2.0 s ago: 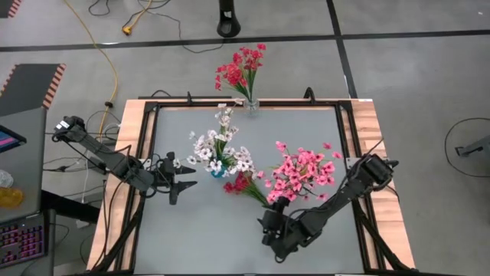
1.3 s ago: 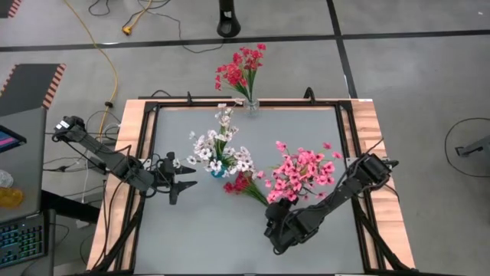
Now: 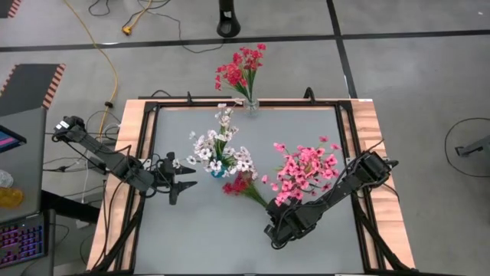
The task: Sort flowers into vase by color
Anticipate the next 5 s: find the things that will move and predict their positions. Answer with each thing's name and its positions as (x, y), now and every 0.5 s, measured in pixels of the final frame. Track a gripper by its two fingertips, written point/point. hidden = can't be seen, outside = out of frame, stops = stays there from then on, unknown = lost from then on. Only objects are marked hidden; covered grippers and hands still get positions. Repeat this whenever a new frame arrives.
red flower bunch: (249, 189) (248, 206) (247, 219) (247, 231) (281, 199) (323, 157) (308, 108) (276, 67) stops
robot's left gripper: (196, 172)/(197, 182) (196, 172)/(197, 182) (196, 172)/(197, 182) (196, 172)/(197, 182) (196, 172)/(197, 182) (197, 172)/(198, 183) (196, 177)/(194, 189) (193, 175)/(190, 188) (187, 149)/(188, 161) (187, 120)/(191, 132) (221, 102)/(224, 108)
robot's right gripper: (275, 213)/(277, 211) (278, 221)/(278, 221) (282, 239)/(283, 239) (286, 247)/(286, 246) (301, 234)/(301, 233) (309, 179)/(309, 178) (291, 125)/(291, 124) (279, 93)/(279, 92) (282, 91)/(282, 91) (275, 97)/(275, 96) (274, 98)/(274, 98)

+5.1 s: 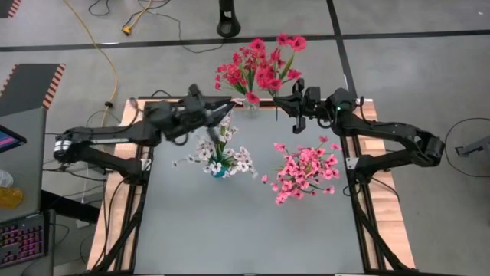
red flower bunch: (276, 71) (273, 77) (270, 79) (267, 80) (270, 80) (278, 82) (282, 77) (288, 69) (292, 68) (293, 65) (277, 66)
robot's left gripper: (230, 100)/(232, 105) (260, 93)/(260, 93) (269, 94)/(269, 94) (269, 100)/(269, 100) (269, 99)/(269, 99) (269, 99)/(269, 99) (269, 101)/(269, 101) (243, 99)/(243, 99) (205, 118)/(205, 118) (189, 132)/(189, 132) (187, 134)/(187, 134)
robot's right gripper: (273, 100)/(273, 99) (272, 105)/(272, 104) (270, 106)/(270, 106) (270, 107)/(270, 106) (270, 106)/(270, 105) (269, 107)/(269, 105) (269, 106)/(269, 106) (274, 94)/(274, 94) (276, 90)/(276, 90) (271, 83)/(271, 83) (259, 83)/(259, 83)

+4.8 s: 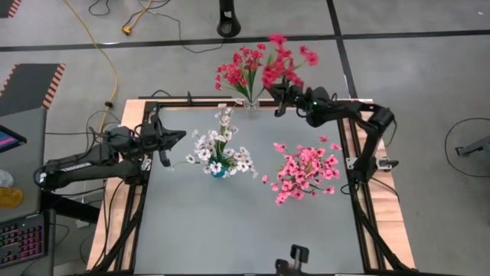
red flower bunch: (284, 66) (267, 66) (261, 68) (255, 71) (249, 74) stops
robot's left gripper: (186, 133)/(186, 133) (187, 135)/(187, 135) (187, 135)/(187, 135) (187, 135)/(187, 135) (187, 135)/(187, 135) (187, 135)/(187, 135) (177, 134)/(177, 134) (179, 146)/(179, 146) (188, 154)/(188, 154) stops
robot's right gripper: (265, 84)/(265, 84) (255, 83)/(255, 83) (255, 83)/(255, 83) (253, 88)/(253, 87) (251, 92)/(254, 86) (261, 93)/(264, 87) (281, 93)/(284, 87) (300, 110)/(300, 110) (301, 135)/(301, 135) (301, 146)/(301, 146) (301, 151)/(301, 151)

